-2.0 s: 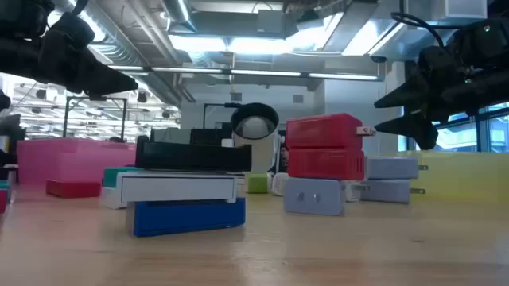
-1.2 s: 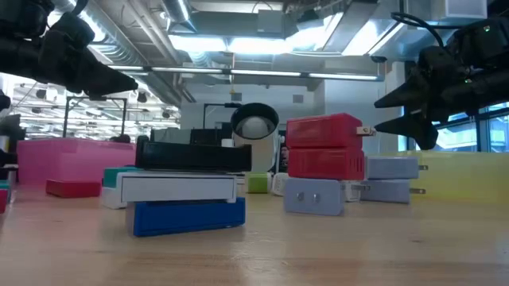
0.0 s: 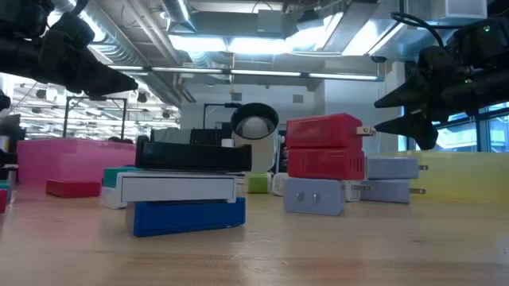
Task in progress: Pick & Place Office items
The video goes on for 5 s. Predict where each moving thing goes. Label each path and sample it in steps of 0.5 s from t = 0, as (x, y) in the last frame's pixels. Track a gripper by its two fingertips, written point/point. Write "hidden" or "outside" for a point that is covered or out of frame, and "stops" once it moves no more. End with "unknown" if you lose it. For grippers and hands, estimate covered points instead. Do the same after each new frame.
robot's left gripper: (137, 88)/(135, 84) (137, 88)/(135, 84) (137, 87)/(135, 84) (137, 88)/(135, 84) (137, 87)/(135, 84) (137, 88)/(135, 84) (137, 87)/(135, 86) (139, 81)/(137, 78) (139, 81)/(140, 78) (140, 74)/(141, 68) (138, 83)/(141, 76)
robot's right gripper: (373, 107)/(374, 130) (373, 107)/(374, 130) (373, 107)/(374, 130) (373, 107)/(374, 130) (373, 107)/(374, 130) (373, 107)/(374, 130) (370, 108)/(373, 127) (366, 100)/(371, 112) (366, 83)/(368, 94) (352, 75)/(357, 87) (329, 108)/(342, 118)

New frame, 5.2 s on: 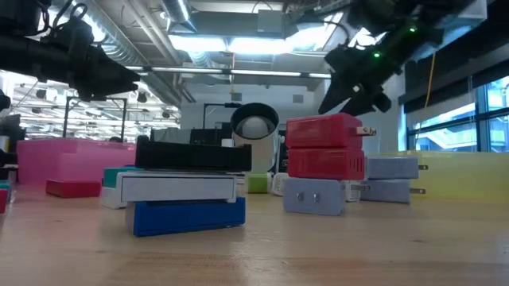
robot's right gripper: (320, 115)/(335, 123) (329, 159)/(346, 158) (335, 178)/(351, 176) (341, 180)/(355, 178) (371, 181)/(368, 175) (375, 182)/(375, 176) (366, 192)/(363, 187) (354, 182)/(352, 180) (357, 183)/(358, 175) (372, 192)/(372, 186) (366, 167)/(366, 166)

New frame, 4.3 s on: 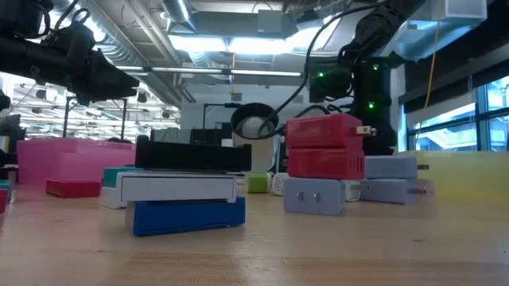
lavender wall charger: (391, 167) (393, 167) (396, 167) (398, 167) (398, 167) (398, 167) (398, 167) (395, 155) (390, 126) (387, 106) (416, 148)
robot's right gripper: (373, 192)/(373, 186) (354, 174)/(356, 169) (372, 165)/(367, 163) (360, 129)/(355, 136) (381, 124)/(366, 130) (398, 145)/(385, 146) (392, 162)/(380, 161) (395, 169)/(386, 168) (378, 133)/(376, 128) (385, 110)/(391, 104) (407, 152)/(416, 144)

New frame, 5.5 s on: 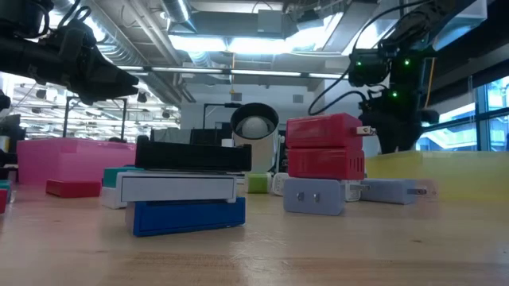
lavender wall charger: (389, 191) (389, 191) (389, 191) (389, 191) (389, 191) (389, 191) (389, 191) (395, 186) (399, 184) (386, 135) (407, 114)
pale pink wall charger: (418, 190) (418, 190) (418, 190) (418, 190) (418, 190) (418, 190) (418, 190) (438, 190) (452, 191) stops
robot's right gripper: (387, 162)/(400, 159) (388, 160)/(404, 156) (400, 177)/(417, 173) (390, 172)/(412, 167) (345, 129)/(364, 134) (358, 151)/(372, 157) (365, 173)/(381, 179) (379, 189)/(392, 191) (387, 190)/(395, 192) (366, 144)/(369, 147) (393, 101)/(396, 99)

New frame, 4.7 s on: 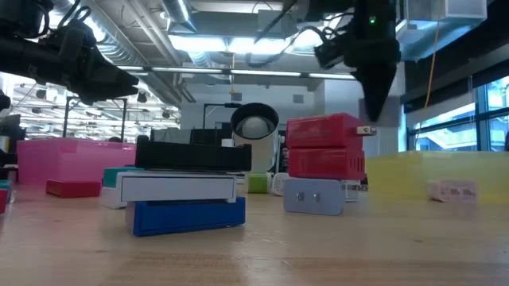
lavender wall charger: (379, 111) (425, 115) hidden hidden hidden hidden hidden hidden hidden hidden hidden
robot's right gripper: (375, 119)/(376, 117) (420, 108)/(426, 106) (439, 157)/(448, 153) (427, 170)/(437, 168) (434, 185)/(443, 181) (433, 184)/(451, 175) (409, 148)/(432, 145) (421, 133)/(450, 137) (430, 136)/(479, 142) (434, 169)/(482, 171) (432, 190)/(476, 187)

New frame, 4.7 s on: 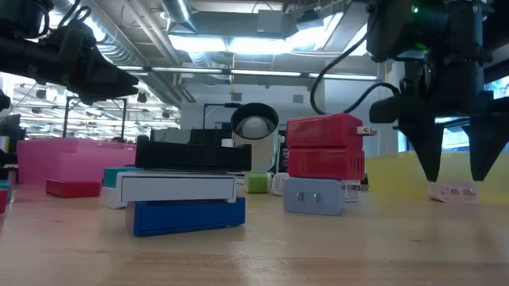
pale pink wall charger: (452, 191) (456, 190) (460, 189) (415, 154) (394, 123) (388, 114) (407, 140) (418, 155) hidden hidden hidden
robot's right gripper: (433, 180)/(480, 179) (425, 191)/(467, 188) (433, 191)/(462, 188) (398, 152)/(420, 154) (340, 91)/(357, 92) (394, 121)/(408, 114) (413, 145)/(429, 138) (403, 166)/(419, 161) (393, 168)/(411, 163) (382, 150)/(404, 144) (303, 83)/(322, 100)

